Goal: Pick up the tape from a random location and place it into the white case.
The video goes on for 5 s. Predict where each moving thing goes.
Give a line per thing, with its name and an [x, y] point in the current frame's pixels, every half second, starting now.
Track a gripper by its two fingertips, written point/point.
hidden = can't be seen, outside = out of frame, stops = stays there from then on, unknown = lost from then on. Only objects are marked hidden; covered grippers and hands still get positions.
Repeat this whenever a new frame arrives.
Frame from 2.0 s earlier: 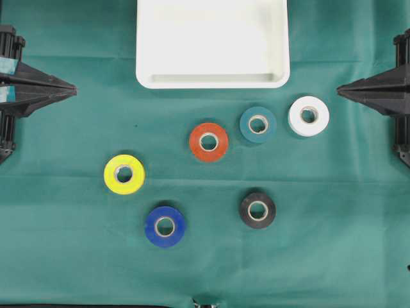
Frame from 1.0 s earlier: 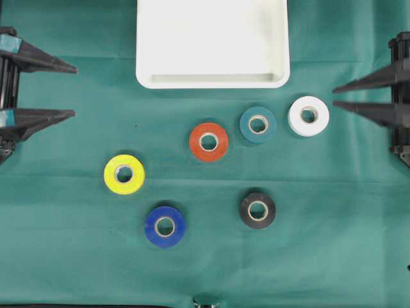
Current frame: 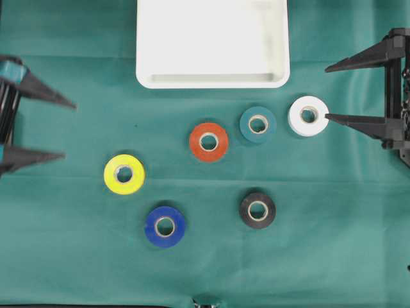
robot's left gripper: [81, 97]/[66, 156] [73, 136]/[47, 195] [97, 138]/[73, 197] [160, 158]/[138, 220] [187, 174]/[165, 236] [192, 178]/[170, 238] [189, 179]/[168, 233] [188, 178]/[166, 231] [191, 179]/[170, 232] [186, 181]/[167, 228] [187, 188]/[168, 232]
robot's right gripper: [331, 122]/[329, 65] [332, 122]/[330, 65] [331, 122]/[329, 65] [331, 122]/[329, 65] [331, 122]/[329, 65] [331, 122]/[329, 66] [331, 123]/[328, 67] [331, 123]/[328, 67] [329, 123]/[327, 67] [325, 125]/[323, 70] [322, 126]/[320, 72]

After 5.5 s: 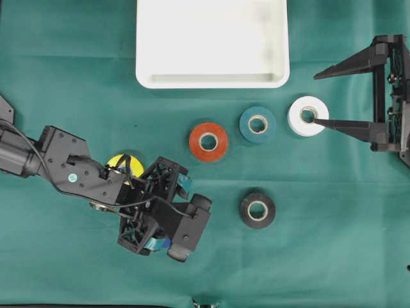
blue tape roll: [165, 227] [165, 227] [165, 226] [162, 223] [162, 223] [159, 226] [152, 229] [145, 232] [141, 233] [141, 233] [164, 165]
robot's left gripper: [187, 195]/[168, 236] [183, 194]/[164, 233] [180, 196]/[164, 230] [173, 206]/[169, 215] [173, 205]/[169, 215] [173, 207]/[169, 216] [173, 207]/[167, 218] [167, 205]/[161, 219] [167, 205]/[160, 219] [167, 205]/[160, 219] [175, 154]/[171, 168]

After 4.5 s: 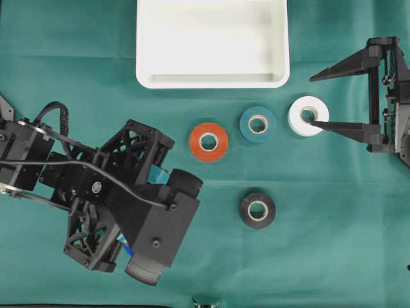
blue tape roll: [141, 233] [164, 165] [160, 71] [153, 25] [170, 23] [221, 12] [227, 10] [226, 13] [219, 22] [210, 22] [205, 23]
robot's left gripper: [167, 205]/[160, 219] [175, 154]/[171, 168] [162, 48]/[163, 61] outside/[155, 10] outside/[170, 10] outside outside outside outside/[223, 9] outside/[211, 8] [204, 4]/[207, 13]

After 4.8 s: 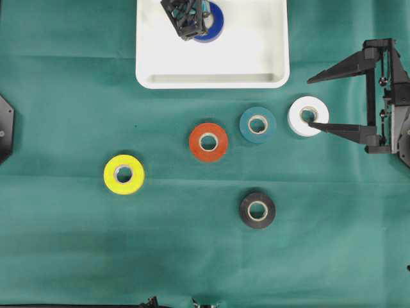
robot's left gripper: [205, 1]/[208, 11] [205, 4]/[207, 13] outside/[210, 29] outside/[208, 30] outside/[205, 19] outside/[204, 6] outside/[209, 44] [200, 57]/[200, 108] [172, 55]/[171, 108] [106, 59]/[107, 112] [94, 60]/[94, 113]

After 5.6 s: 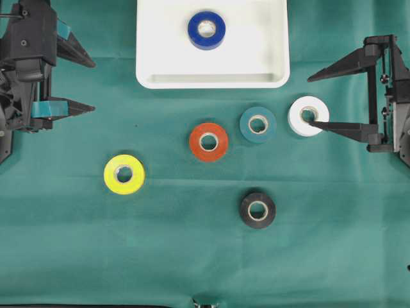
robot's right gripper: [314, 128]/[312, 74] [316, 141]/[311, 88] [320, 157]/[311, 103] [283, 162]/[274, 107] [213, 169]/[205, 115] [206, 170]/[198, 116] [214, 169]/[209, 118] [221, 169]/[218, 120] [221, 169]/[217, 120] [216, 171]/[213, 124] [213, 171]/[212, 128]

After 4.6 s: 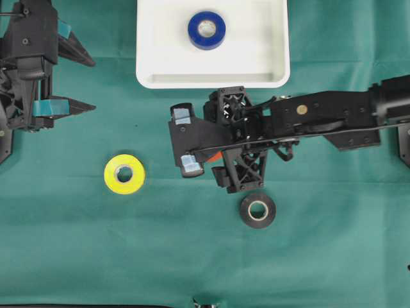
red tape roll: [209, 142] [209, 142] [209, 142] [209, 142] [207, 141] [207, 140] [209, 135] [213, 127] [216, 119] [219, 111] [220, 108]
robot's right gripper: [214, 172]/[211, 125] [213, 170]/[212, 128] [211, 173]/[211, 133] [211, 174]/[210, 135] [209, 162]/[209, 148] [209, 162]/[209, 148] [209, 161]/[209, 147] [218, 150]/[217, 135] [222, 139]/[222, 121] [224, 136]/[223, 117] [224, 136]/[223, 117]

